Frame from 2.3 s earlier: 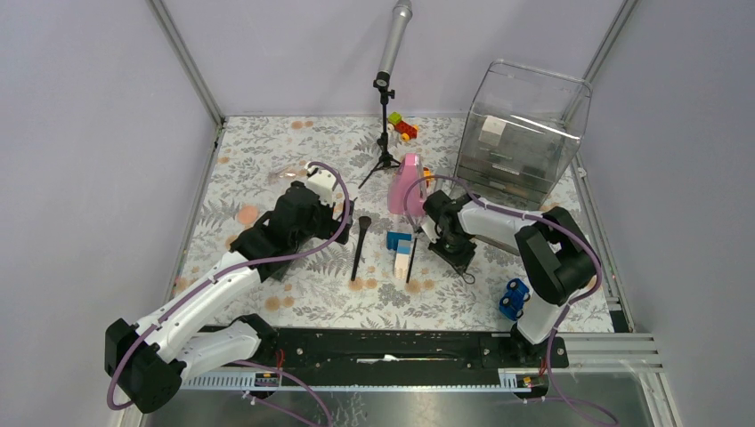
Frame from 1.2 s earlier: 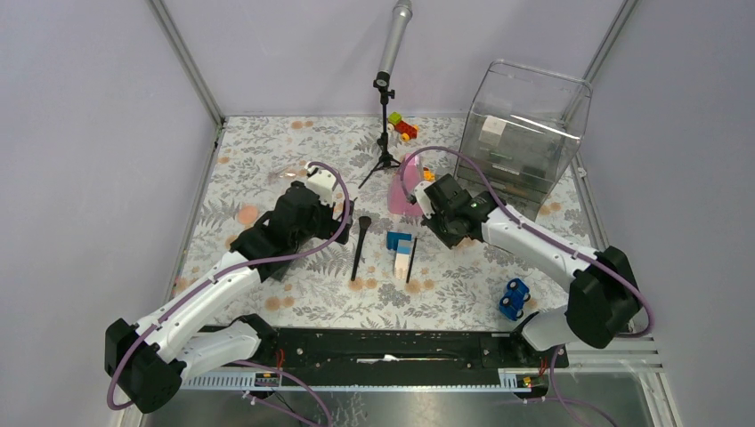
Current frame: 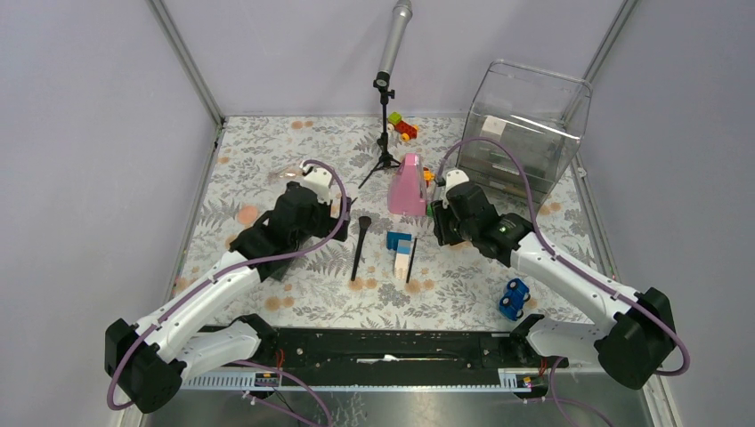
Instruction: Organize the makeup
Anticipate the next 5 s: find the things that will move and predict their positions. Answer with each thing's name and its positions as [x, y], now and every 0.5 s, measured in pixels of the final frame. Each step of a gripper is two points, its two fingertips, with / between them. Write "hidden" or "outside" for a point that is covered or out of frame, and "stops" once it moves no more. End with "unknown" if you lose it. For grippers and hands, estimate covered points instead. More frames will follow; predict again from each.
robot's left gripper: [315, 208]/[349, 218] [310, 179]/[347, 192] [296, 177]/[334, 191] [287, 189]/[325, 203] [280, 191]/[318, 206] [280, 194]/[317, 209] [281, 196]/[319, 212] [274, 194]/[312, 210] [274, 195]/[313, 211] [275, 197]/[313, 212] [280, 201]/[318, 216]
robot's right gripper: [435, 231]/[445, 227] [389, 279]/[400, 272] [336, 356]/[345, 345] [321, 414]/[329, 400] outside/[314, 420] outside/[317, 414] outside/[316, 416] [318, 419]/[318, 419] [352, 388]/[352, 388] [381, 356]/[381, 356] [394, 336]/[394, 336]

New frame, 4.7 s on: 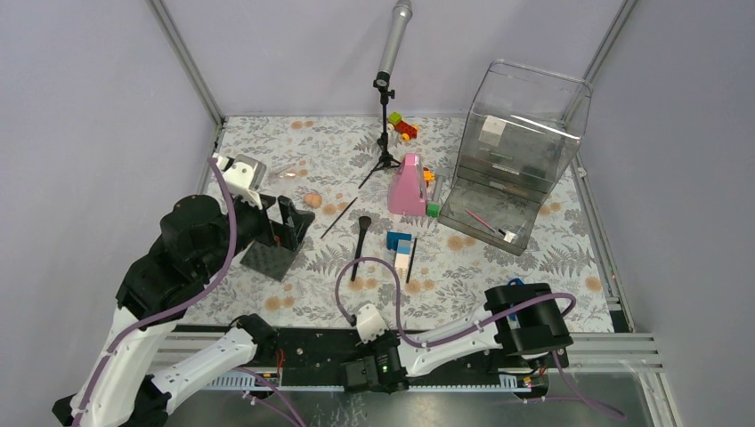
thin metal scissor-style tweezers: hidden hidden [386, 305] [386, 303] [391, 302] [397, 301] [406, 303] stops
robot's left gripper: [276, 198]/[314, 213] [281, 204]/[319, 218] [284, 208]/[321, 222] [302, 229]/[335, 240] [318, 243]/[348, 250] [329, 252]/[356, 255] [357, 266]/[374, 269] [375, 289]/[379, 290] [388, 325]/[389, 325] [402, 329]/[402, 329] [408, 329]/[408, 329]
robot's right gripper: [388, 347]/[388, 347] [407, 321]/[407, 321] [407, 313]/[413, 311] [408, 311]/[422, 306] [405, 314]/[406, 314] [414, 314]/[414, 314] [424, 311]/[424, 311] [420, 311]/[425, 311] [425, 315]/[432, 314] [408, 316]/[415, 316] [400, 314]/[412, 314]

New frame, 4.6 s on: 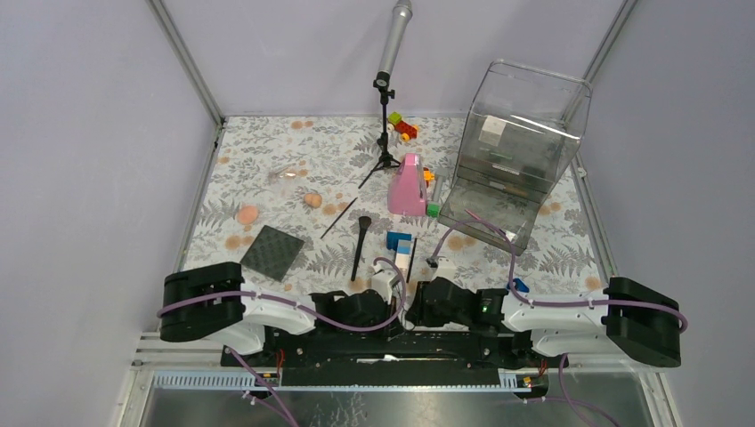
black makeup pencil: [412, 259] [412, 259] [412, 259] [416, 259] [427, 257] [449, 249] [464, 242] [464, 242] hidden hidden hidden
robot's left gripper: [403, 329]/[403, 329] [408, 329]/[408, 329] [398, 316]/[399, 316] [399, 313]/[400, 313] [403, 311]/[403, 311] [401, 312]/[401, 312] [401, 313]/[402, 313] [401, 313]/[401, 313] [383, 309]/[384, 309] [375, 272]/[376, 272] [353, 246]/[354, 246]
robot's right gripper: [406, 316]/[414, 316] [400, 314]/[412, 314] [407, 316]/[419, 317] [397, 316]/[409, 317] [403, 317]/[408, 318] [411, 306]/[424, 309] [414, 303]/[425, 306] [411, 290]/[426, 293] [446, 266]/[466, 266] [447, 240]/[466, 230] [456, 256]/[471, 240]

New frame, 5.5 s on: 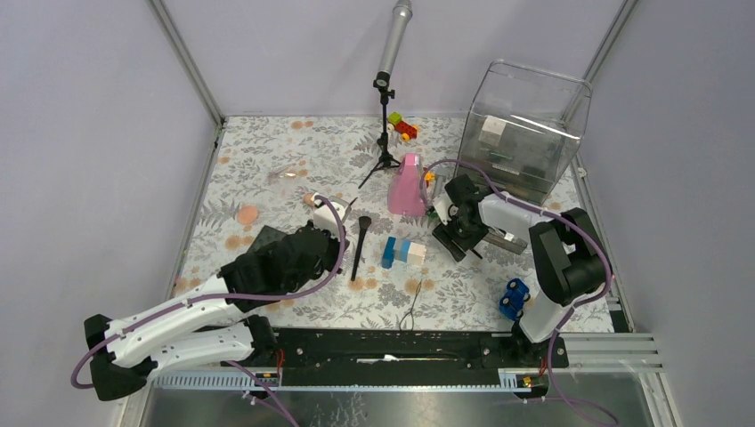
black makeup pencil: [464, 242] [460, 243] [454, 236] [479, 216] [482, 221] [485, 226] hidden hidden hidden hidden hidden
large black powder brush: [360, 247] [360, 247] [360, 247] [360, 247] [360, 247] [360, 247] [360, 247] [360, 247] [359, 247] [359, 247] [365, 231]
robot's left gripper: [348, 241]/[348, 242] [347, 240]/[347, 240] [345, 240]/[346, 241] [345, 239]/[345, 239] [346, 239]/[346, 239] [340, 239]/[350, 242] [306, 213]/[320, 215] [292, 225]/[310, 227] stops
robot's right gripper: [457, 259]/[471, 245] [463, 248]/[465, 247] [457, 240]/[457, 240] [482, 210]/[482, 210] [491, 218]/[501, 204] [471, 194]/[493, 185] [385, 224]/[410, 223] [345, 242]/[369, 242] [355, 249]/[369, 249] [360, 245]/[361, 245] [360, 227]/[360, 227]

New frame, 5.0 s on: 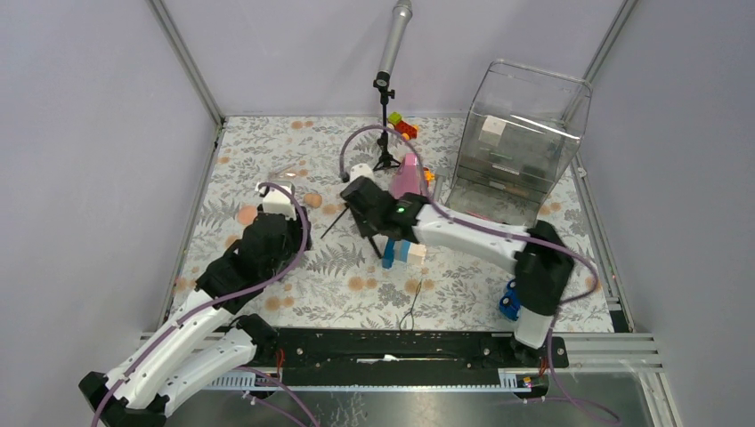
large black powder brush: [366, 230] hidden [486, 222] [485, 225] hidden hidden hidden [486, 226] [486, 226] [486, 226] hidden
peach makeup sponge: [313, 199] [313, 199] [313, 199] [313, 199] [313, 199] [313, 199] [313, 199] [313, 199] hidden [320, 199] [376, 189]
robot's left gripper: [291, 221]/[308, 222] [288, 220]/[307, 222] [290, 221]/[308, 222] [289, 220]/[311, 222] [281, 219]/[312, 221] [260, 218]/[298, 215] [251, 218]/[290, 212] stops
robot's right gripper: [364, 223]/[364, 223] [460, 200]/[460, 200] [490, 209]/[490, 209] [484, 216]/[489, 202] [463, 187]/[484, 175] [351, 238]/[368, 218] [306, 206]/[321, 183] [310, 208]/[322, 184] [312, 210]/[319, 198] [321, 208]/[325, 201] [376, 201]/[381, 196]

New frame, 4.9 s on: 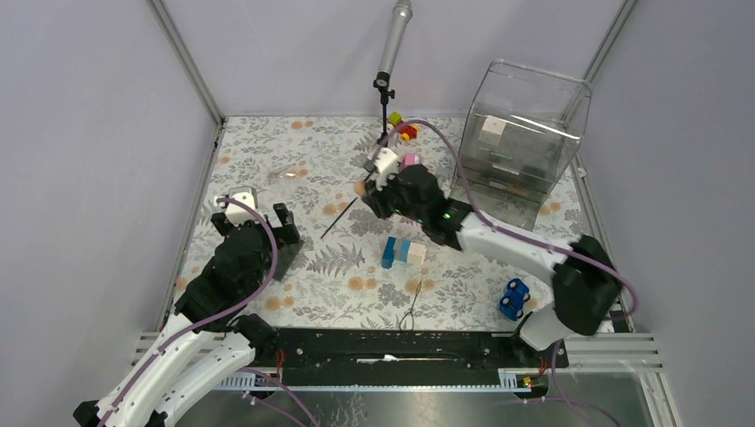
peach makeup sponge: [361, 188] [458, 195] hidden hidden [499, 209] [504, 209] [508, 214] stops
thin black liner brush: [339, 218] [339, 218] [339, 218] [339, 218] [339, 218] [339, 218] [339, 218] [343, 221] [352, 225] [364, 235] [377, 226]
robot's right gripper: [363, 197]/[368, 192] [465, 201]/[471, 200] [486, 206]/[502, 208] [477, 199]/[499, 202] [396, 196]/[418, 195] [326, 192]/[351, 193] [334, 212]/[354, 211] [340, 216]/[356, 215] [353, 217]/[353, 217] [361, 232]/[361, 232] [374, 214]/[374, 214]

